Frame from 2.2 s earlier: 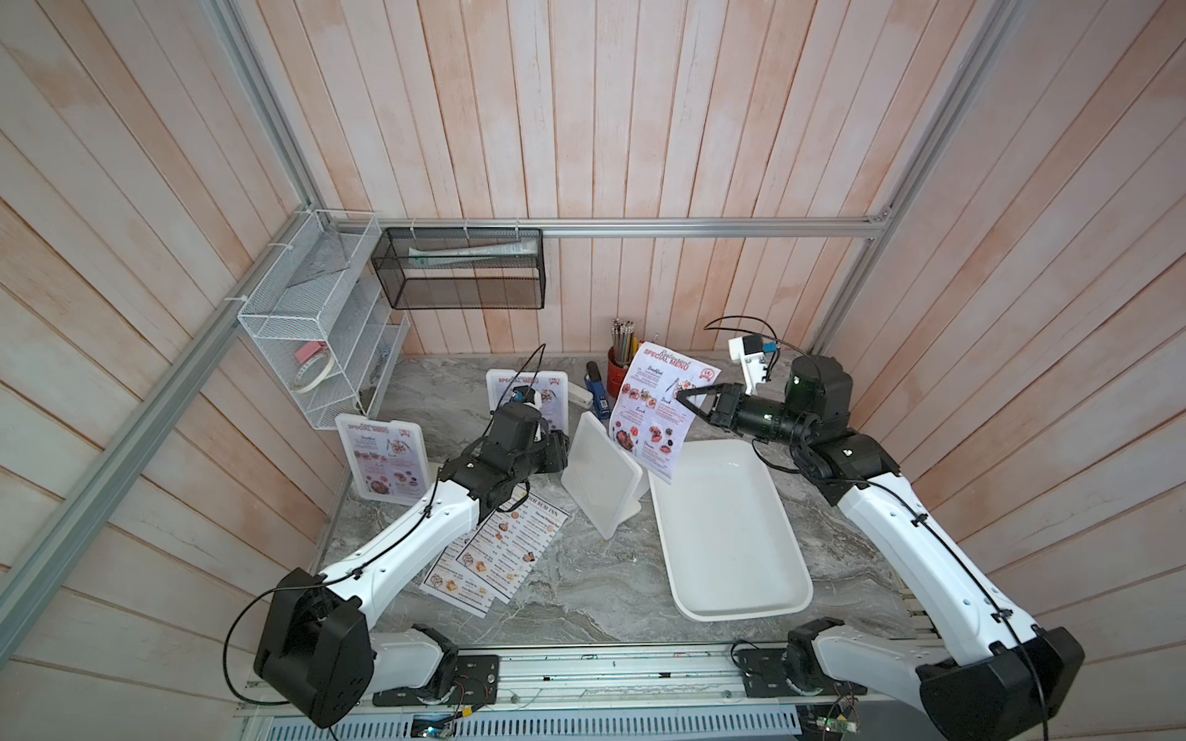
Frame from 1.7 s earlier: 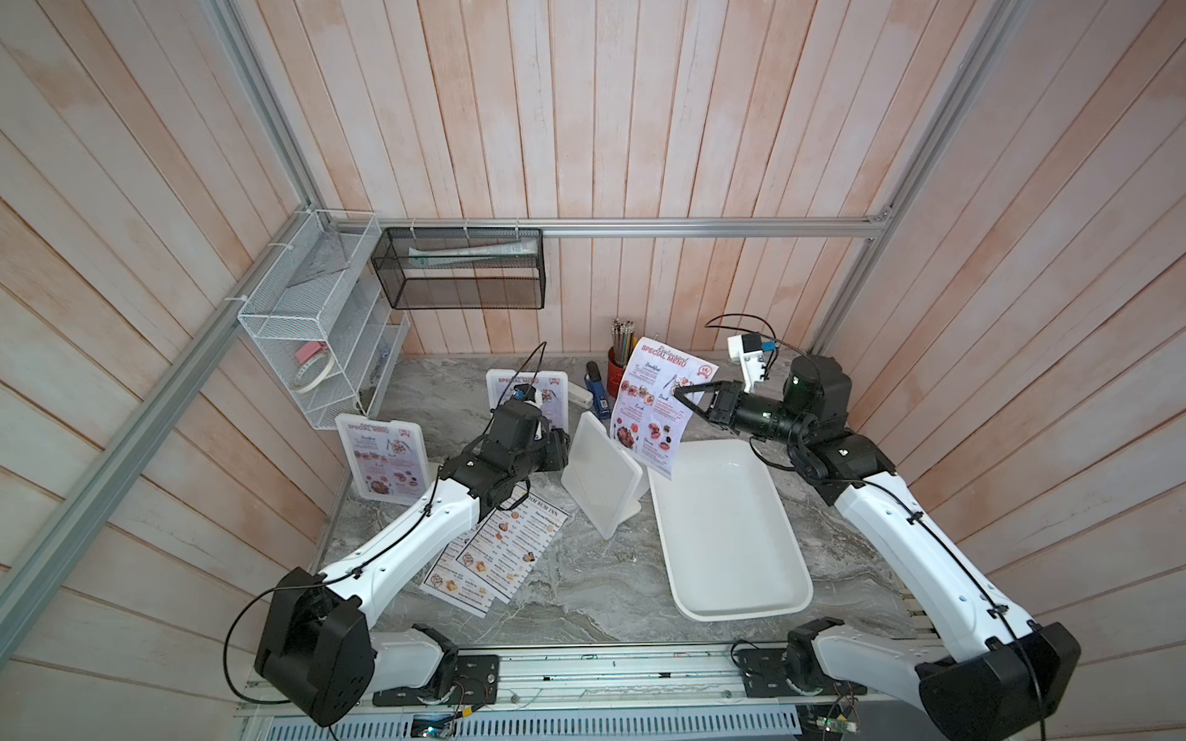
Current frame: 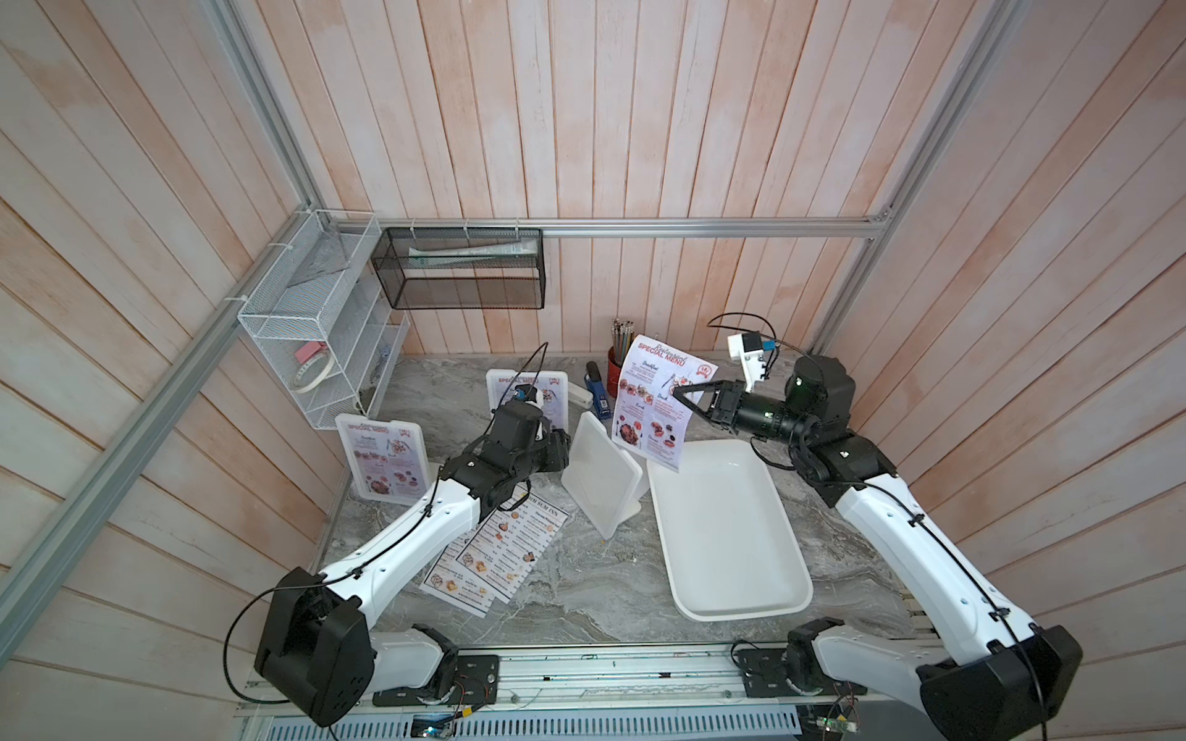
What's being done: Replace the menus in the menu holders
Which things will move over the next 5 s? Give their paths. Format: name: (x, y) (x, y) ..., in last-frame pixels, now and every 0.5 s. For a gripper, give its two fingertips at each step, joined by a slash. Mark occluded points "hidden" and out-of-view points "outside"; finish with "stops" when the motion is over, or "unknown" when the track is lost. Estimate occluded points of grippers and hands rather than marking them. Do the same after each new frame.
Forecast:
robot's left gripper: (543, 441)/(569, 439) (543, 441)/(570, 440) (543, 442)/(570, 440) (543, 441)/(569, 439) (543, 441)/(569, 439) (543, 440)/(569, 438) (541, 442)/(568, 440) (541, 444)/(567, 443) (550, 445)/(575, 445) (579, 431)/(604, 438) (571, 426)/(596, 433)

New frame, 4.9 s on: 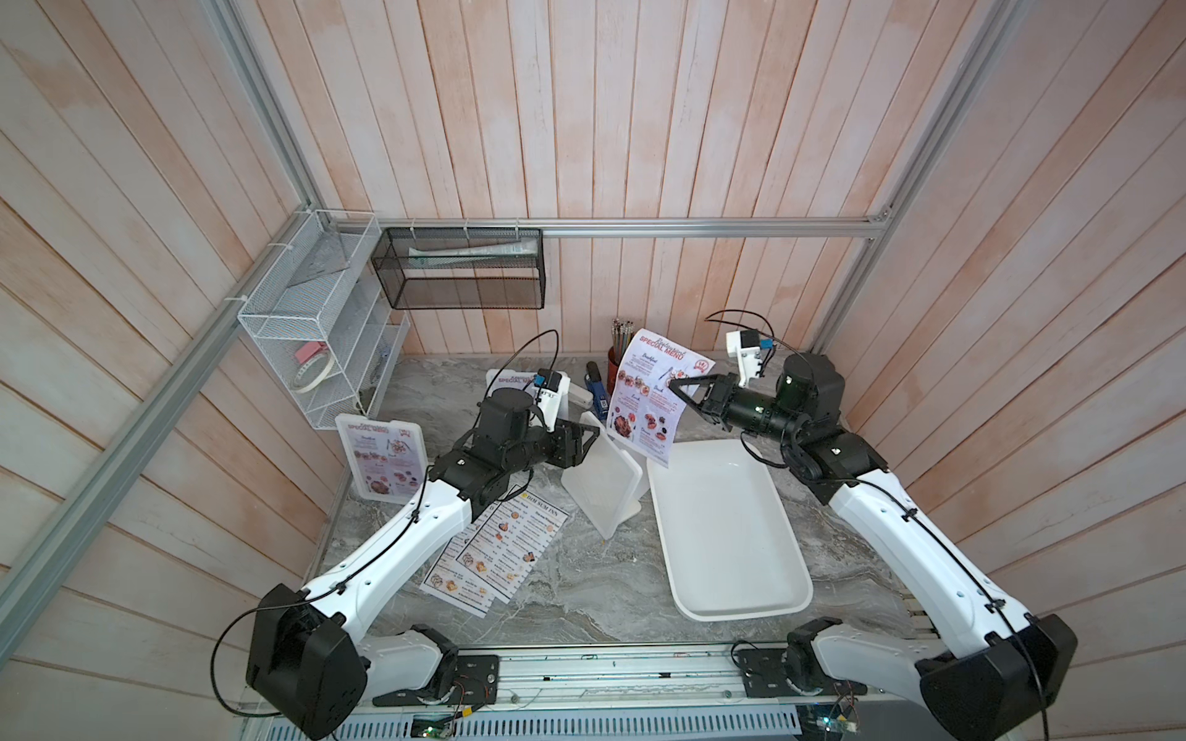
robot's left gripper: (573, 425)/(598, 432) (588, 405)/(613, 419) (598, 392)/(621, 414) (614, 400)/(629, 424) (618, 403)/(624, 415) (621, 409)/(621, 410) (621, 408)/(621, 409) (621, 405)/(621, 405) (579, 390)/(606, 405) (557, 439)/(571, 440) (565, 434)/(577, 435)
robot's right gripper: (672, 384)/(672, 384) (688, 388)/(688, 388) (675, 395)/(675, 395) (666, 398)/(666, 398) (670, 394)/(670, 394) (669, 394)/(669, 394) (667, 398)/(668, 394) (658, 406)/(658, 405) (658, 392)/(658, 392) stops

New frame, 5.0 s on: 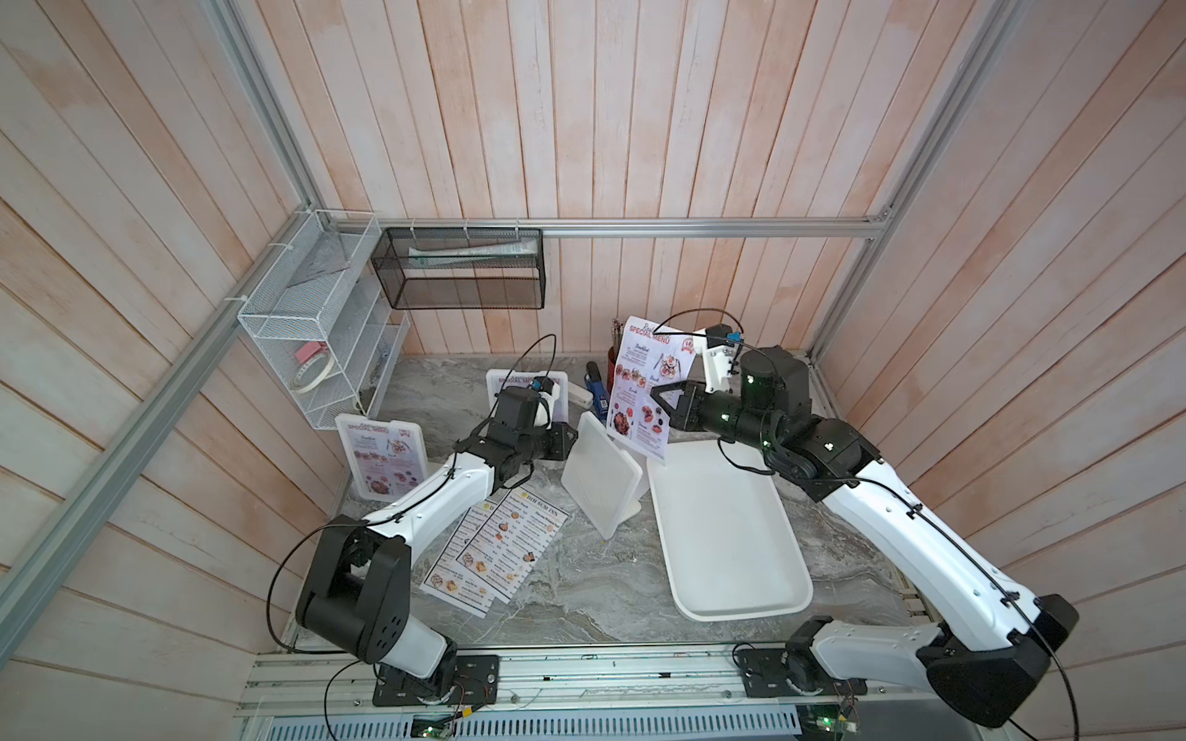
special menu sheet: (649, 385) (656, 391) (656, 395) (656, 400) (656, 404) (648, 404) (640, 404) (632, 403) stops
robot's right gripper: (653, 391)/(653, 391) (659, 395)/(659, 395) (661, 406)/(661, 406) (659, 407)/(660, 407) (661, 409)/(661, 409) (658, 411)/(658, 411) (647, 410)/(647, 410) (634, 407)/(634, 407) (627, 405)/(627, 405) stops

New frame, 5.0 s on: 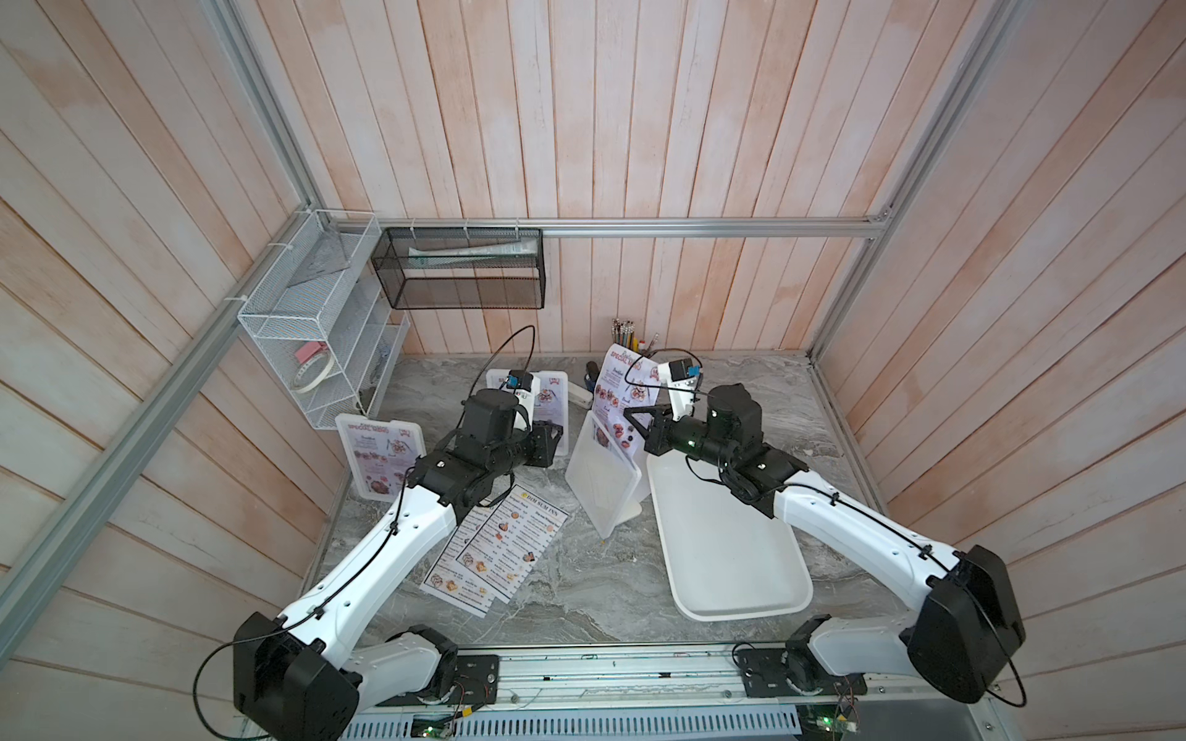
special menu sheet: (625, 402) (623, 400) (621, 405) (624, 408) (625, 412) (623, 413) stops
robot's right gripper: (625, 412)/(625, 412) (625, 413)/(625, 413) (619, 427)/(626, 423) (631, 429)/(631, 429) (631, 436)/(631, 436) (629, 443)/(629, 443) (633, 444)/(637, 442) (632, 453)/(634, 453) (634, 455)/(643, 451) (652, 423)/(664, 419) (649, 407)/(658, 403)

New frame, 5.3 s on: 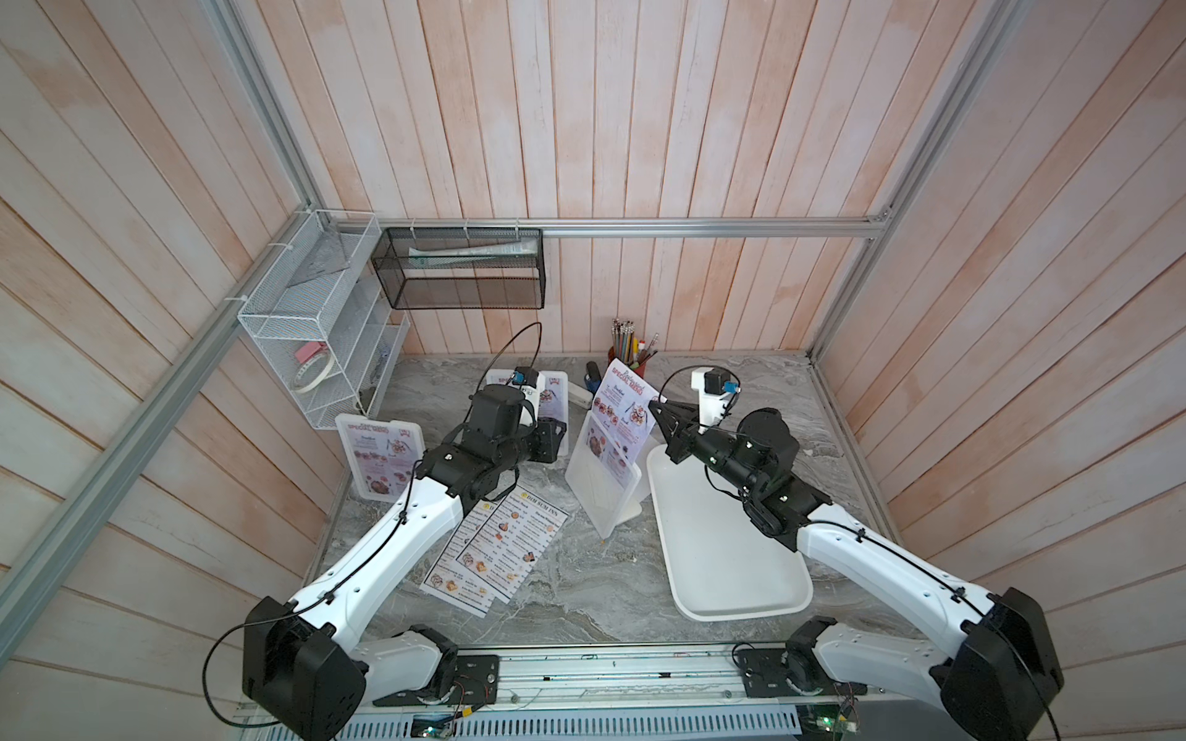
special menu sheet: (619, 421) (613, 435) (605, 452) (613, 454) (612, 456) (606, 468) (604, 472) stops
robot's left gripper: (551, 426)/(565, 427) (551, 426)/(565, 427) (557, 417)/(581, 420) (580, 407)/(612, 414) (533, 424)/(568, 425) (521, 431)/(557, 430) (565, 427)/(600, 432) (580, 400)/(619, 408) (571, 404)/(607, 412) (576, 410)/(609, 418) (576, 416)/(609, 424)
robot's right gripper: (650, 403)/(653, 402) (642, 425)/(643, 424) (625, 461)/(633, 456) (670, 404)/(678, 402) (630, 395)/(633, 395) (606, 417)/(609, 416) (621, 400)/(628, 400) (674, 406)/(681, 407) stops

